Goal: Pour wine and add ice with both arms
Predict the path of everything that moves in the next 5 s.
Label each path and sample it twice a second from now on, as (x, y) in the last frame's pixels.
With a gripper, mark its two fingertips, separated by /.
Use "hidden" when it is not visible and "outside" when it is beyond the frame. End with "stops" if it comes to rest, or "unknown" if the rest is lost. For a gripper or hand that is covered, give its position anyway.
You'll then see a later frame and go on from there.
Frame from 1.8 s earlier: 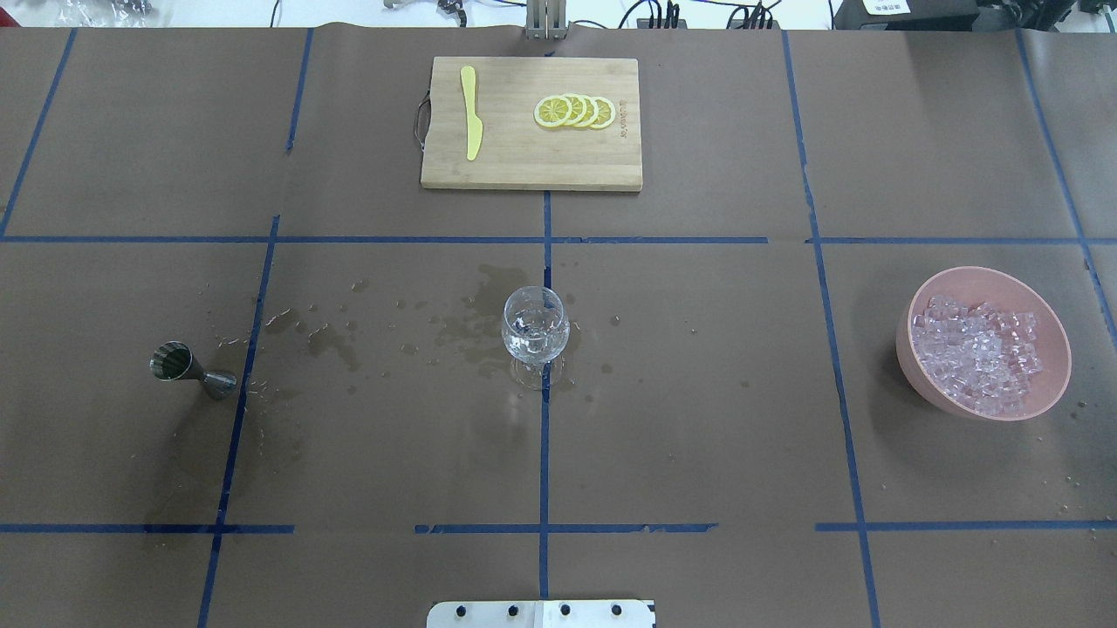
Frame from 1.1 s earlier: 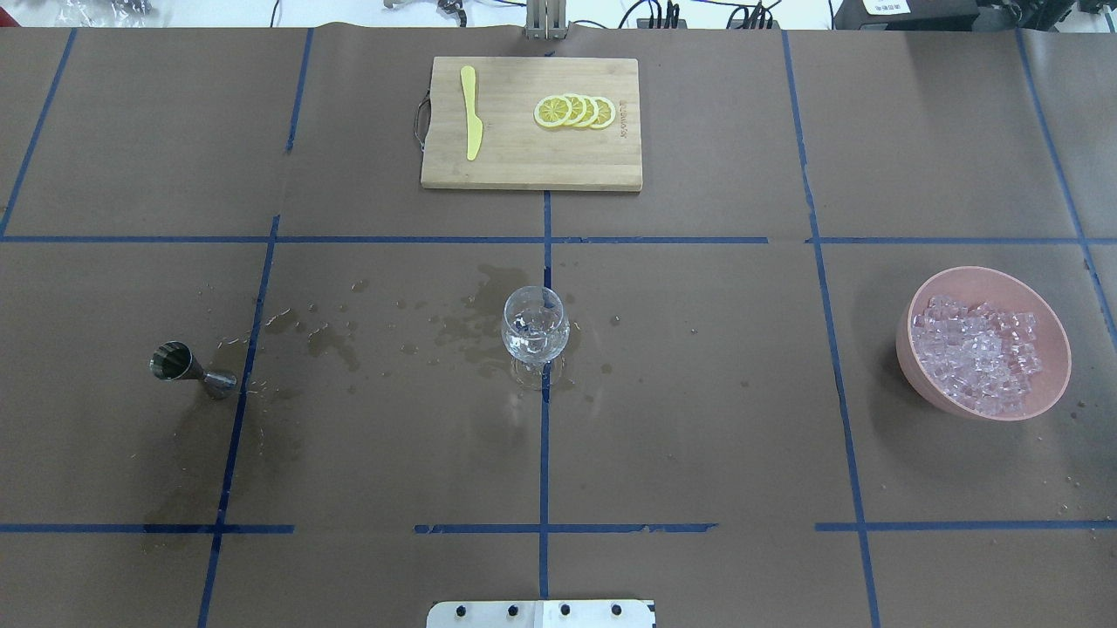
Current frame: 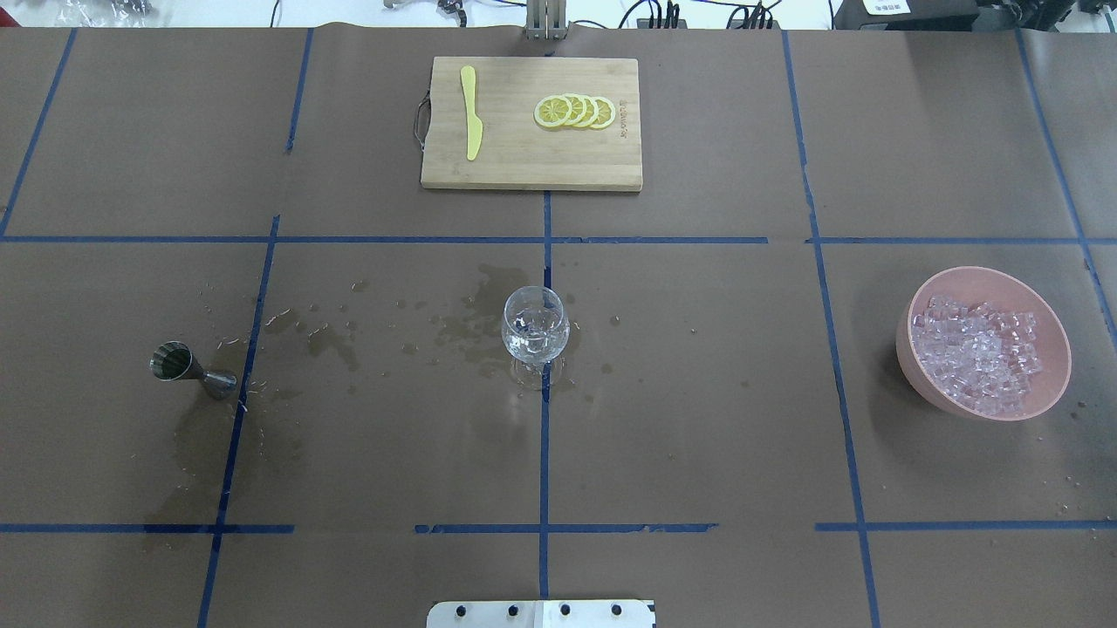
robot's left gripper: outside outside (22, 334)/(100, 330) (91, 401)/(168, 392) (112, 439)/(190, 426) (132, 439)/(206, 426) (149, 419)/(219, 408) (164, 406)/(234, 398) (169, 394)/(237, 388) (170, 374)/(237, 367) (179, 366)/(239, 358)
robot's right gripper: outside outside outside outside outside outside outside (1111, 191)/outside (1108, 190)/outside (1105, 194)/outside (1085, 201)/outside

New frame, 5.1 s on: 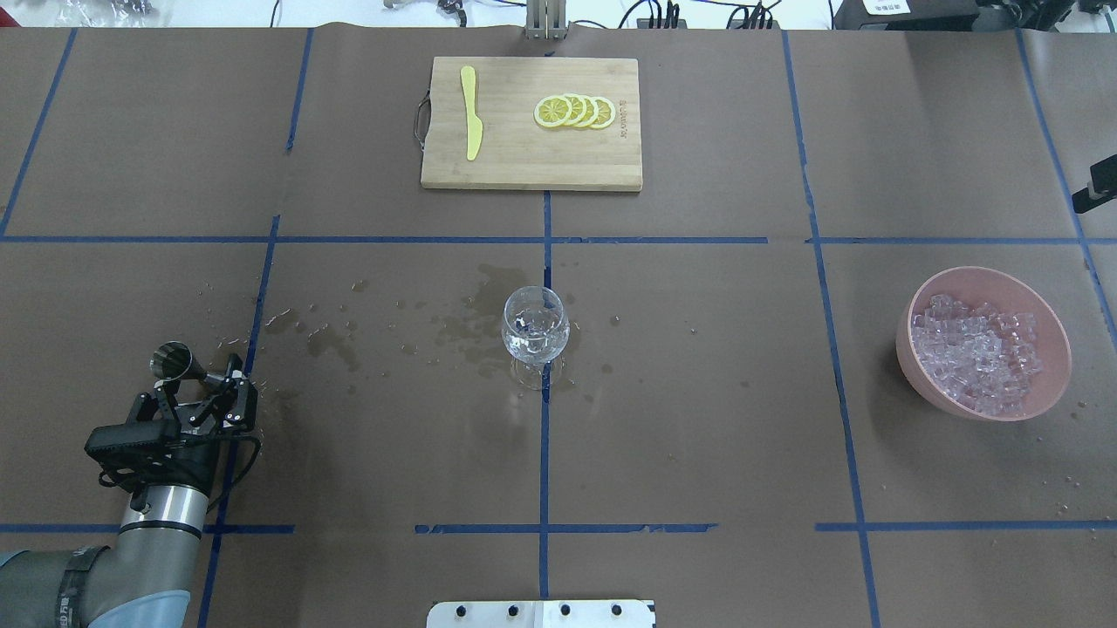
steel jigger: (192, 370) (192, 370) (188, 370) (184, 363) (174, 340) (187, 306) (207, 265) (235, 233) (291, 209) (366, 211) (393, 211)
robot's left gripper: (180, 365)/(238, 358) (185, 359)/(228, 354) (191, 356)/(215, 353) (191, 350)/(207, 348) (182, 327)/(198, 324) (192, 294)/(208, 291) (212, 255)/(230, 253) (250, 223)/(268, 221) (301, 202)/(321, 202) (371, 211)/(390, 213) (397, 210)/(417, 214)
robot's right gripper: (1083, 202)/outside (1055, 209)/outside (1047, 210)/outside (1039, 211)/(1115, 223) (1038, 210)/(1114, 222) (1037, 209)/(1114, 221) (1039, 210)/(1115, 221) (1040, 211)/(1115, 223) (1041, 210)/outside (1048, 216)/outside (1065, 237)/outside

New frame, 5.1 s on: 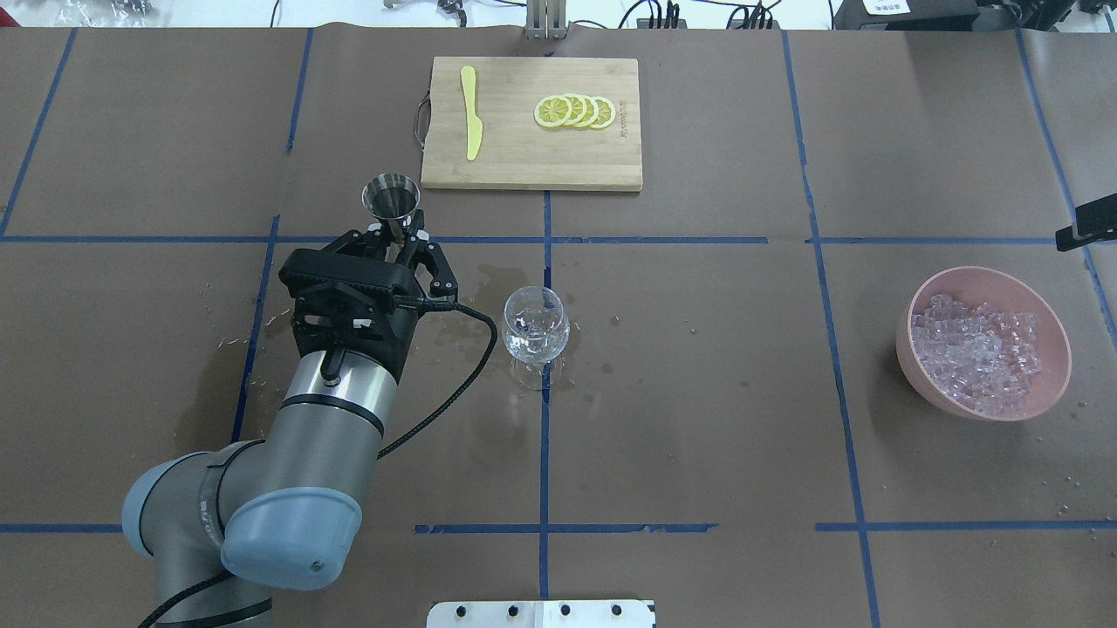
steel jigger: (396, 211) (421, 241) (453, 275) (464, 285) (468, 287) (470, 288) (460, 283) (454, 278) (454, 272) (455, 266) (456, 261)
robot's left gripper: (398, 211)/(418, 214) (416, 236)/(435, 241) (448, 276)/(466, 283) (455, 284)/(471, 293) (453, 273)/(468, 284) (454, 264)/(466, 276) (452, 254)/(462, 266) (448, 242)/(455, 256) (446, 232)/(450, 245) (447, 231)/(449, 244) (457, 227)/(458, 240)
robot's right gripper: (1064, 239)/outside (1044, 252)/outside stops

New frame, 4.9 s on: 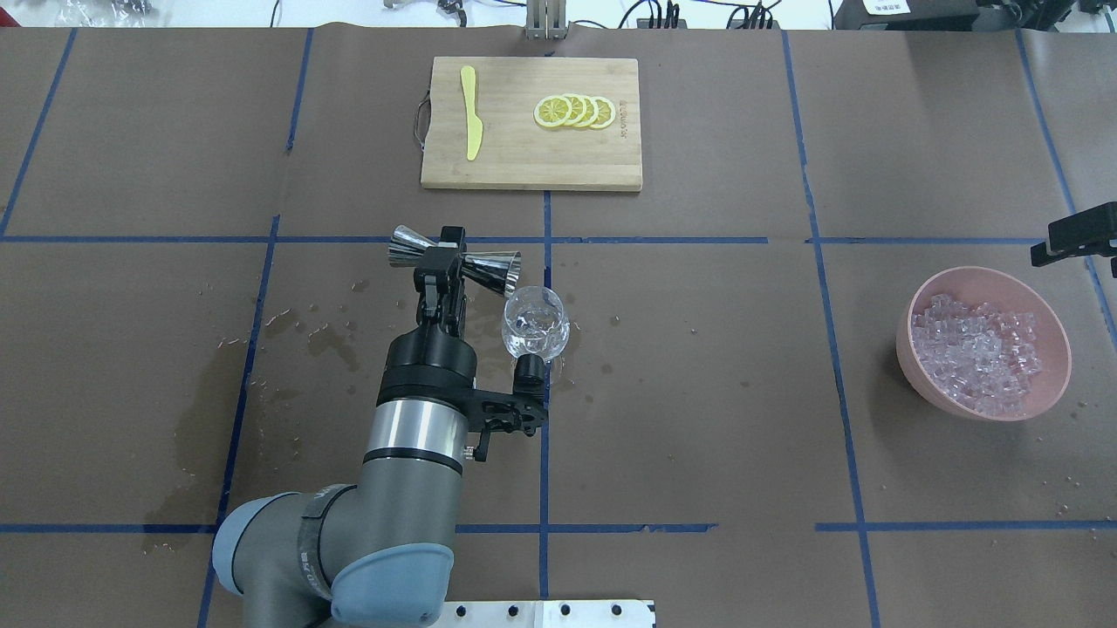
steel jigger: (456, 262) (460, 255) (467, 248) (466, 239) (457, 235) (438, 212) (395, 175) (344, 144) (297, 149) (246, 169) (214, 184)
robot's left gripper: (455, 228)/(456, 241) (456, 223)/(462, 236) (454, 225)/(466, 237) (448, 219)/(466, 229) (448, 226)/(467, 234) (434, 207)/(454, 213) (398, 173)/(418, 177) (351, 147)/(371, 151) (307, 151)/(327, 155) (261, 169)/(281, 173) (229, 181)/(248, 186)
robot's right gripper: (1040, 255)/(1114, 265) (1039, 253)/(1113, 264) (1036, 250)/(1111, 260) (1038, 246)/(1113, 256) (1034, 247)/(1110, 255) (1013, 255)/(1088, 262) (990, 269)/(1065, 274) (976, 303)/(1051, 303) (979, 320)/(1052, 316) (981, 330)/(1052, 323) (973, 337)/(1041, 331)

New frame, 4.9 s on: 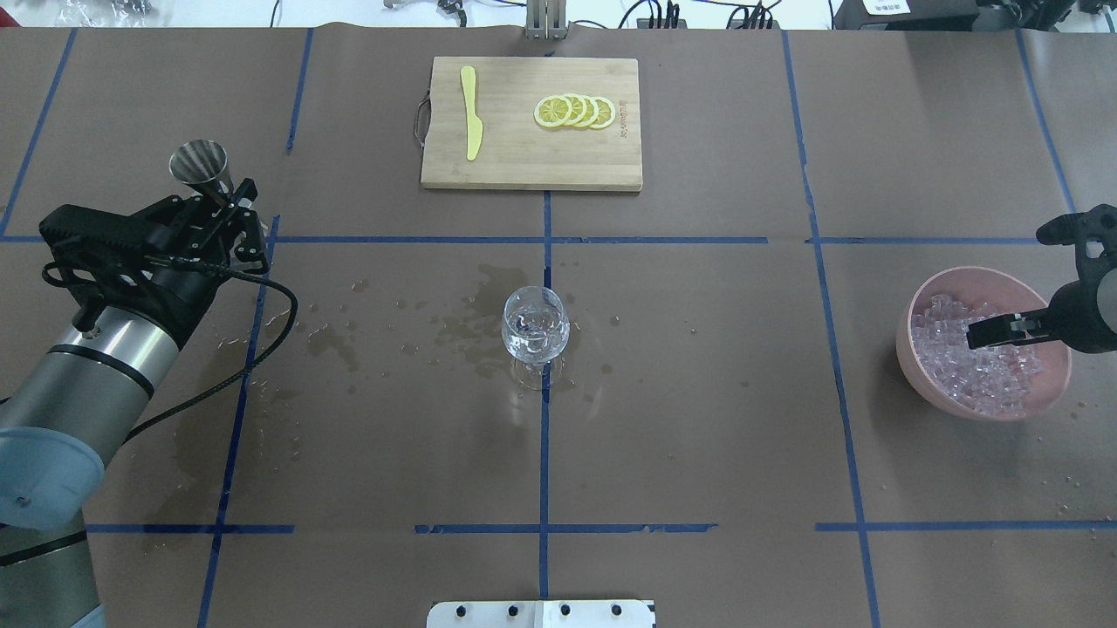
steel jigger: (216, 183) (201, 189) (193, 194) (187, 198) (183, 201) (181, 203) (179, 207) (177, 215) (165, 232) (161, 259) (168, 292)
clear ice cube: (969, 345) (969, 345) (969, 345) (969, 345) (969, 345) (972, 345) (980, 341) (991, 330) (1003, 310) (997, 291) (976, 274)
robot's left gripper: (233, 180)/(253, 184) (217, 187)/(237, 192) (209, 192)/(228, 196) (202, 196)/(221, 200) (199, 197)/(218, 201) (195, 200)/(214, 204) (195, 200)/(214, 204) (195, 210)/(213, 212) (189, 229)/(205, 229) (173, 259)/(189, 258) (176, 298)/(192, 297)
robot's right gripper: (975, 337)/(1044, 330) (963, 339)/(1025, 332) (958, 336)/(1010, 330) (960, 338)/(1009, 333) (965, 340)/(1003, 336) (970, 342)/(999, 338) (979, 341)/(998, 338) (988, 326)/(1008, 323) (1004, 299)/(1024, 297) (1002, 287)/(1021, 286) (977, 262)/(996, 263)

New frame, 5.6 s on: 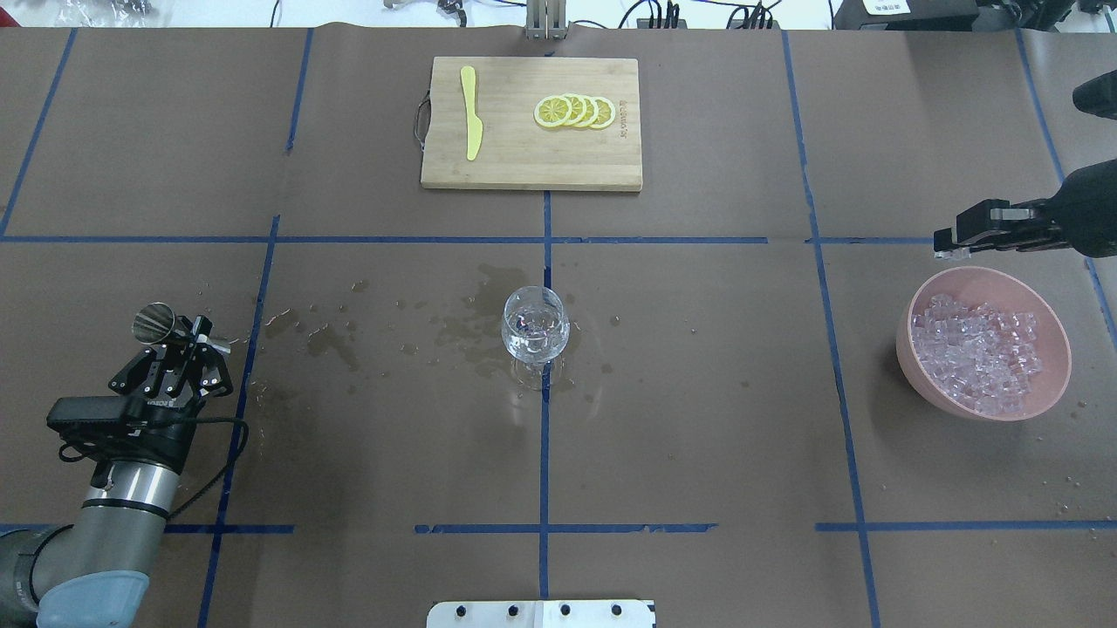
steel jigger: (176, 333) (180, 347) (185, 357) (192, 361) (199, 365) stops
clear ice cube: (949, 253) (933, 238) (920, 227) (917, 225) (916, 225) (916, 225) (915, 226) (910, 230) (901, 234) (861, 233) (821, 232)
robot's left gripper: (190, 320)/(206, 319) (194, 337)/(209, 337) (197, 342)/(212, 342) (205, 347)/(221, 347) (205, 349)/(225, 349) (200, 349)/(230, 349) (183, 357)/(249, 358) (164, 364)/(232, 367) (165, 380)/(232, 386) (169, 399)/(235, 407) (139, 417)/(206, 426)
robot's right gripper: (939, 238)/(957, 240) (917, 220)/(934, 224) (908, 212)/(925, 216) (905, 210)/(922, 214) (905, 210)/(922, 214) (904, 210)/(921, 214) (903, 211)/(921, 215) (901, 212)/(918, 216) (892, 218)/(909, 222) (857, 210)/(874, 215) (812, 213)/(829, 219)

